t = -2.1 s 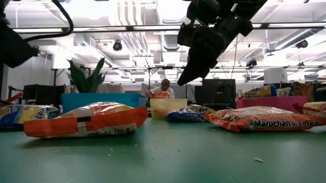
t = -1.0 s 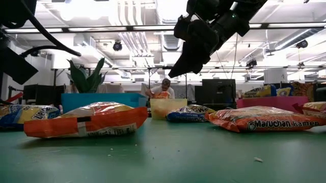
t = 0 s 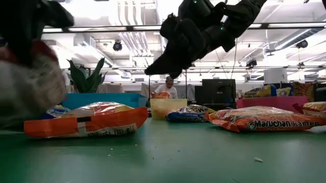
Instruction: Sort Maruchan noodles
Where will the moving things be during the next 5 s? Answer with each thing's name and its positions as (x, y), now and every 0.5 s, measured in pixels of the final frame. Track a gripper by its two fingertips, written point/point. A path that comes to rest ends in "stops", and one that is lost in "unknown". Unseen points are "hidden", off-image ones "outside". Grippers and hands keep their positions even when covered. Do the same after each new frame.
red ramen packet: (27, 84) (84, 35) (116, 37) (131, 57) (134, 73) (136, 82) (136, 91) (135, 94) stops
robot's left gripper: (32, 62)/(31, 62) (90, 13)/(90, 13) (119, 16)/(119, 16) (133, 47)/(134, 47) (135, 59)/(135, 58) (137, 71)/(137, 71) (137, 81)/(137, 81) (140, 80)/(141, 80) (139, 81)/(142, 78) (132, 73)/(134, 70) (118, 92)/(118, 93)
robot's right gripper: (146, 72)/(146, 72) (153, 62)/(152, 65) (164, 39)/(163, 42) (174, 43)/(173, 46) (174, 45)/(172, 48) (178, 51)/(177, 54) (178, 52)/(177, 55) (178, 52)/(178, 55) (178, 52)/(178, 55) (178, 52)/(178, 56) (173, 47)/(172, 50)

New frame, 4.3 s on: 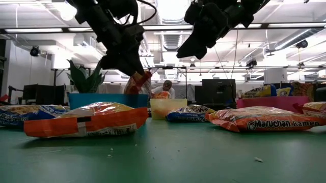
red ramen packet: (135, 95) (135, 95) (135, 95) (136, 93) (140, 90) stops
robot's left gripper: (138, 79)/(143, 75) (113, 84)/(113, 84) (119, 99)/(120, 100) (124, 111)/(125, 111) (132, 106)/(133, 106) (124, 106)/(125, 106) (117, 82)/(117, 82) (133, 55)/(133, 55) (141, 41)/(141, 41) (140, 42)/(140, 43) (140, 43)/(140, 44)
robot's right gripper: (178, 52)/(178, 55) (177, 51)/(177, 54) (161, 67)/(162, 69) (154, 102)/(154, 102) (147, 99)/(147, 99) (153, 102)/(153, 102) (167, 95)/(167, 95) (184, 88)/(185, 88) (202, 92)/(204, 93) (196, 90)/(207, 93) (202, 97)/(214, 101)

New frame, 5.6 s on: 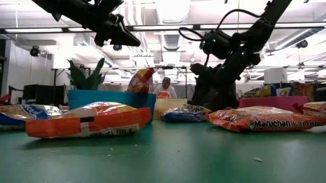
blue ramen packet: (186, 113) (179, 113) (179, 110) (190, 80) (227, 64) (251, 66) (258, 72) (267, 79) (268, 88) (270, 91) (269, 90)
robot's left gripper: (140, 44)/(140, 44) (140, 44)/(140, 44) (140, 42)/(140, 43) (140, 31)/(140, 32) (142, 33)/(142, 33) stops
robot's right gripper: (191, 105)/(202, 114) (188, 116)/(194, 120) (188, 104)/(188, 104) (193, 64)/(193, 64) (235, 52)/(235, 52) (252, 58)/(252, 58) (256, 60)/(256, 60) (263, 68)/(263, 68) (260, 84)/(260, 84) (267, 92)/(267, 92) (257, 86)/(260, 83)

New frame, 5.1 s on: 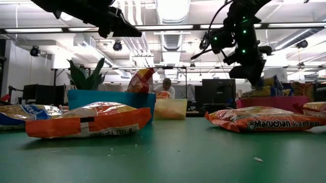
orange ramen packet: (264, 119) (264, 119) (264, 119) (264, 119) (264, 119) (264, 119) (209, 116) (205, 116) stops
robot's left gripper: (141, 34)/(141, 35) (141, 34)/(141, 35) (141, 34)/(141, 34) (141, 33)/(141, 34) (141, 33)/(141, 34) (141, 33)/(141, 34) (141, 33)/(141, 34) (150, 18)/(150, 18) (171, 48)/(171, 48) (167, 38)/(167, 38) (164, 41)/(164, 41)
robot's right gripper: (255, 84)/(257, 81) (260, 96)/(260, 96) (255, 94)/(257, 93) (244, 77)/(247, 76) (231, 65)/(233, 66) (266, 98)/(263, 100) (199, 98)/(200, 97) (211, 90)/(212, 91) (226, 99)/(232, 103) (214, 101)/(229, 115) (201, 108)/(216, 123)

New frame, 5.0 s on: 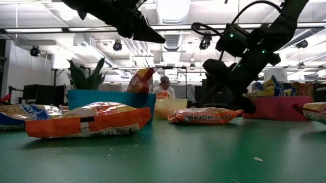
orange ramen packet: (205, 116) (203, 114) (202, 112) (199, 108) (196, 104) (193, 93) (185, 65) (177, 75) (172, 90) (172, 92) (171, 93)
robot's left gripper: (164, 41)/(164, 41) (164, 42)/(164, 42) (158, 39)/(159, 40) (155, 33)/(155, 33) (153, 35)/(153, 36) (147, 37)/(148, 38) (137, 19)/(137, 19) (125, 17)/(125, 18) (121, 15)/(121, 15) stops
robot's right gripper: (201, 108)/(216, 123) (198, 110)/(211, 123) (202, 114)/(208, 120) (204, 116)/(205, 117) (200, 107)/(200, 107) (193, 82)/(193, 82) (187, 49)/(187, 49) (174, 65)/(174, 65) (168, 82)/(168, 82) (168, 85)/(167, 83) (161, 91)/(160, 90)

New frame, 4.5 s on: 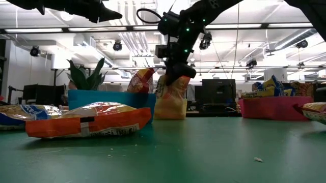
orange ramen packet: (172, 92) (171, 93) (170, 95) (169, 96) (169, 101) stops
robot's left gripper: (122, 16)/(122, 17) (122, 16)/(122, 17) (122, 16)/(122, 17) (122, 17)/(122, 17) (122, 17)/(122, 17) (122, 17)/(122, 17) (123, 20)/(124, 20) (124, 23)/(124, 23) (123, 1)/outside outside outside
robot's right gripper: (168, 85)/(167, 83) (161, 91)/(160, 90) (160, 87)/(160, 85) (159, 80)/(160, 78) (161, 101)/(161, 101) (161, 89)/(161, 89) (170, 59)/(170, 59) (236, 48)/(236, 48) outside (256, 64)/(256, 64) outside

